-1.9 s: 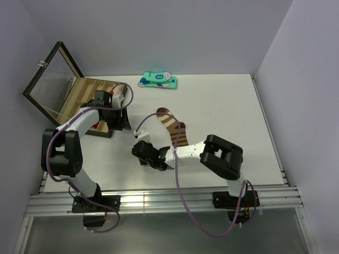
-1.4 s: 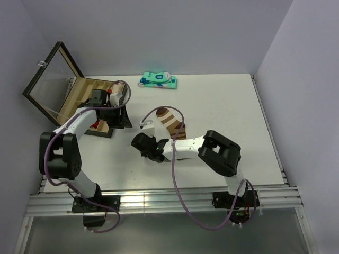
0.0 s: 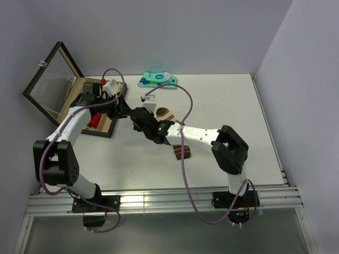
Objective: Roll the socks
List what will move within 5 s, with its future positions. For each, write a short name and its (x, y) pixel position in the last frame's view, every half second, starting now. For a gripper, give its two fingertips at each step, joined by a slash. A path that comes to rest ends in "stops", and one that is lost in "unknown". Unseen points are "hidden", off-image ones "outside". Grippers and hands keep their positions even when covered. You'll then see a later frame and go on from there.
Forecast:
rolled black striped sock: hidden hidden hidden hidden hidden hidden (127, 113) (118, 117) (109, 123) (105, 124) (106, 124)
robot's left gripper: (127, 116)/(134, 113) (127, 113)/(134, 111) (127, 112)/(135, 109) (127, 112)/(135, 109) (128, 112)/(133, 109) (129, 111)/(131, 110) (128, 111)/(131, 111) (114, 108)/(116, 108) (111, 116)/(113, 117) (107, 119)/(109, 119) (109, 121)/(111, 122)
robot's right gripper: (135, 121)/(140, 121) (134, 117)/(139, 117) (133, 117)/(138, 117) (130, 115)/(134, 115) (127, 116)/(131, 116) (127, 116)/(131, 116) (131, 118)/(142, 118) (147, 126)/(158, 126) (149, 128)/(160, 128) stops

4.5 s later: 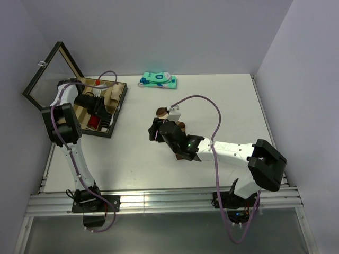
robot's left gripper: (107, 119)/(109, 119) (109, 121)/(111, 122) (105, 120)/(111, 121) (101, 115)/(109, 117) (97, 100)/(106, 102) (122, 101)/(131, 106) (129, 122)/(136, 130) (145, 137)/(149, 149) (166, 149)/(168, 162) (174, 157)/(176, 169) (176, 159)/(177, 165)
robot's right gripper: (150, 129)/(160, 128) (150, 130)/(161, 130) (151, 131)/(162, 130) (152, 131)/(163, 131) (163, 130)/(174, 131) (185, 145)/(192, 147) (172, 152)/(177, 152) (175, 152)/(184, 154) (191, 144)/(199, 148) (195, 142)/(202, 147) (195, 143)/(202, 147)

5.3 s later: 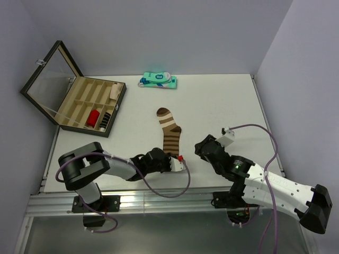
brown striped sock: (170, 133) (170, 131) (169, 135) (165, 139) stops
robot's left gripper: (176, 160)/(176, 160) (176, 150)/(176, 150) (168, 159)/(168, 159) (162, 164)/(162, 164) stops
robot's right gripper: (196, 145)/(203, 148) (196, 147)/(201, 149) (183, 153)/(188, 153) (162, 162)/(167, 159) (151, 167)/(156, 163) (150, 171)/(154, 166) (151, 167)/(155, 164) (150, 165)/(154, 161) (149, 164)/(154, 160) (152, 161)/(154, 160) (154, 160)/(154, 160)

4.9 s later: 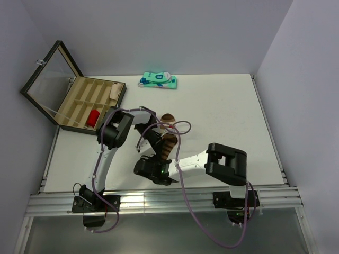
brown striped sock: (166, 140) (158, 140) (156, 139) (155, 140) (152, 142) (151, 141) (151, 140) (151, 140) (152, 139) stops
robot's left gripper: (160, 164)/(160, 164) (158, 155)/(159, 157) (155, 151)/(157, 153) (146, 135)/(150, 138) (138, 127)/(141, 131) (138, 140)/(140, 146) (146, 149)/(148, 159) (151, 153)/(151, 164) (154, 154)/(154, 164) (157, 151)/(157, 160) (157, 152)/(157, 161)

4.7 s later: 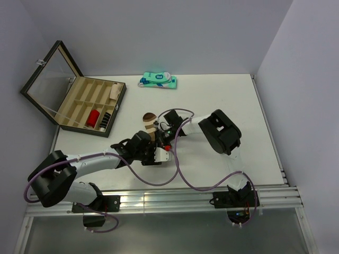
robot's left gripper: (157, 151)/(157, 160) (157, 153)/(157, 162) (155, 156)/(155, 165) (157, 162)/(156, 171) (157, 161)/(156, 169) (156, 157)/(156, 165) (154, 157)/(154, 164) (156, 155)/(156, 161) (157, 155)/(157, 156) (153, 158)/(153, 159) (153, 162)/(153, 163)
robot's right gripper: (151, 156)/(151, 156) (151, 156)/(151, 156) (150, 159)/(150, 159) (150, 159)/(150, 159) (150, 159)/(150, 159) (150, 158)/(150, 158) (150, 157)/(150, 157) (150, 155)/(150, 155) (151, 152)/(152, 153) (159, 140)/(164, 141) (175, 139)/(180, 141)

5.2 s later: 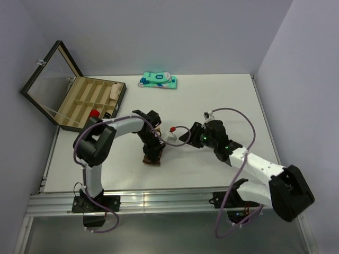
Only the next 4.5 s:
brown striped sock: (153, 142) (153, 142) (151, 143) (151, 143) (151, 143) (150, 144) (150, 144) (148, 143) (146, 141) (144, 138)
robot's left gripper: (155, 163)/(156, 163) (156, 162)/(156, 162) (155, 164)/(155, 164) (154, 164)/(155, 164) (154, 164)/(154, 164) (153, 164)/(154, 164) (153, 164)/(153, 164) (152, 160)/(153, 160) (152, 150)/(155, 151) (140, 125)/(145, 127)
robot's right gripper: (179, 138)/(183, 140) (168, 154)/(172, 152) (147, 163)/(151, 159) (146, 168)/(150, 163) (144, 167)/(148, 162) (144, 165)/(148, 160) (146, 161)/(146, 161) (145, 161)/(145, 161) (145, 159)/(145, 159) (145, 157)/(145, 157)

